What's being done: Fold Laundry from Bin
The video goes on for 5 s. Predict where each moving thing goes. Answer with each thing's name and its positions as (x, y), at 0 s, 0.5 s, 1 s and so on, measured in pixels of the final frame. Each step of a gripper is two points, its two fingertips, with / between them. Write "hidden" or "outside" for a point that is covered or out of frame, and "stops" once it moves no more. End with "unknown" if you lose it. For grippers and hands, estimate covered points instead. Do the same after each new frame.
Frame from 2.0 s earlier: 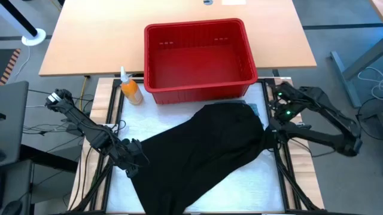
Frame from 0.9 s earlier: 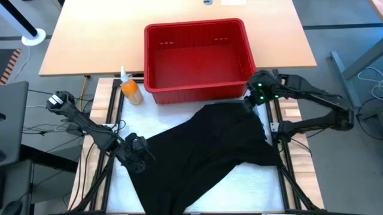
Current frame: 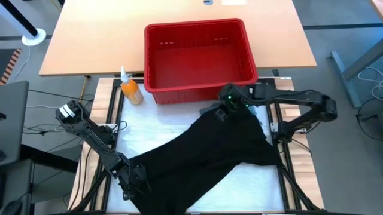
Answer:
black trousers: (199, 158) (198, 158) (198, 158) (198, 157) (198, 155) (198, 154) (197, 153) (197, 153) (203, 155) (208, 163) (208, 165)
robot's left gripper: (131, 181)/(131, 188) (137, 178)/(138, 184) (134, 180)/(136, 186) (134, 180)/(135, 187) (133, 157)/(137, 162) (134, 141)/(138, 147) (140, 147)/(142, 150) (140, 149)/(140, 149) (144, 173)/(144, 173) (146, 192)/(146, 192) (151, 193)/(151, 193)
robot's right gripper: (217, 111)/(220, 108) (211, 113)/(214, 109) (214, 112)/(217, 108) (218, 109)/(218, 109) (224, 106)/(224, 106) (224, 108)/(224, 108) (224, 108)/(224, 108) (225, 107)/(226, 106) (234, 107)/(234, 107) (246, 123)/(246, 123) (251, 135)/(251, 134)

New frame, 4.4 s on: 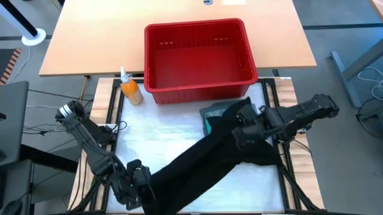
robot's left gripper: (146, 190)/(146, 190) (149, 194)/(149, 194) (154, 195)/(154, 195) (153, 189)/(153, 189) (158, 205)/(158, 205) (145, 205)/(146, 212) (164, 180)/(165, 187) (189, 160)/(190, 165) (191, 158)/(192, 163) (190, 159)/(191, 164) (192, 161)/(192, 166)
robot's right gripper: (242, 120)/(243, 119) (250, 133)/(250, 133) (253, 140)/(256, 137) (242, 127)/(249, 123) (231, 122)/(237, 116) (231, 123)/(236, 117) (231, 122)/(235, 118) (244, 127)/(244, 127) (254, 144)/(255, 144) (254, 145)/(256, 143) (251, 145)/(257, 138)

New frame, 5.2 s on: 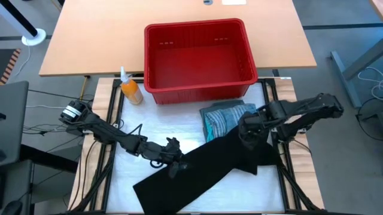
black trousers: (207, 166) (207, 166) (207, 166) (207, 166) (207, 166) (207, 166) (201, 158) (195, 153) stops
robot's left gripper: (192, 162)/(193, 167) (191, 164)/(192, 170) (190, 163)/(191, 169) (164, 174)/(166, 180) (142, 181)/(143, 187) (140, 179)/(141, 181) (139, 165)/(139, 165) (118, 144)/(118, 144) (115, 144)/(116, 146) (116, 143)/(118, 147) (119, 143)/(121, 148)
robot's right gripper: (250, 139)/(255, 132) (262, 155)/(266, 146) (268, 159)/(273, 151) (268, 165)/(272, 156) (253, 175)/(257, 167) (248, 175)/(252, 167) (247, 174)/(251, 166) (235, 162)/(239, 154) (232, 156)/(233, 146) (231, 153)/(232, 143) (232, 149)/(232, 149)

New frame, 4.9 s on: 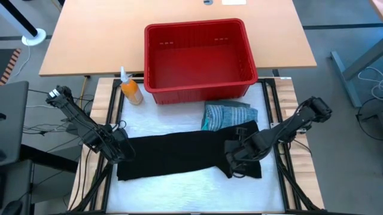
robot's left gripper: (118, 143)/(121, 148) (119, 142)/(122, 147) (120, 142)/(123, 147) (122, 144)/(125, 148) (121, 144)/(124, 149) (122, 144)/(125, 148) (123, 143)/(125, 147) (122, 143)/(125, 148) (122, 144)/(125, 149) (122, 144)/(125, 149) (132, 151)/(134, 156)
robot's right gripper: (232, 149)/(232, 148) (245, 138)/(245, 138) (255, 129)/(256, 129) (258, 134)/(262, 130) (253, 133)/(259, 126) (246, 173)/(245, 163) (249, 185)/(247, 175) (250, 177)/(250, 170) (254, 171)/(254, 170) (245, 148)/(245, 147) (242, 137)/(242, 136)

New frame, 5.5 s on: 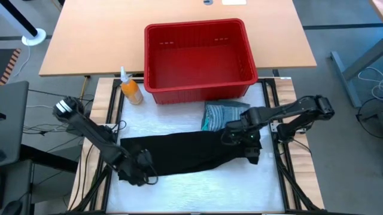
black trousers: (190, 152) (188, 154) (186, 156) (187, 168) (189, 171) (189, 171) (190, 170) stops
robot's left gripper: (150, 164)/(151, 170) (150, 165)/(151, 170) (137, 162)/(138, 167) (132, 160)/(132, 166) (130, 160)/(131, 166) (130, 162)/(130, 168) (130, 162)/(131, 167) (140, 157)/(142, 162) (145, 137)/(147, 142) (142, 133)/(143, 138) (137, 123)/(140, 128)
robot's right gripper: (250, 144)/(250, 143) (252, 153)/(252, 153) (262, 179)/(262, 178) (253, 211)/(253, 208) (251, 196)/(251, 188) (243, 167)/(248, 164) (242, 166)/(246, 163) (259, 165)/(260, 165) (256, 165)/(257, 165) (255, 167)/(255, 167) (261, 166)/(262, 166)

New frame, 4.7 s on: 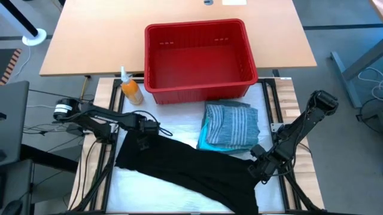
robot's left gripper: (139, 131)/(141, 136) (136, 123)/(139, 127) (138, 121)/(141, 126) (158, 134)/(159, 139) (162, 157)/(161, 163) (161, 157)/(160, 163) (153, 164)/(151, 170) (151, 167)/(149, 172) (147, 166)/(146, 171) stops
robot's right gripper: (257, 167)/(258, 167) (263, 166)/(264, 166) (267, 170)/(271, 166) (257, 194)/(263, 189) (250, 208)/(256, 205) (247, 204)/(252, 202) (251, 206)/(251, 206) (257, 200)/(257, 200) (260, 196)/(262, 195) outside/(260, 212) outside

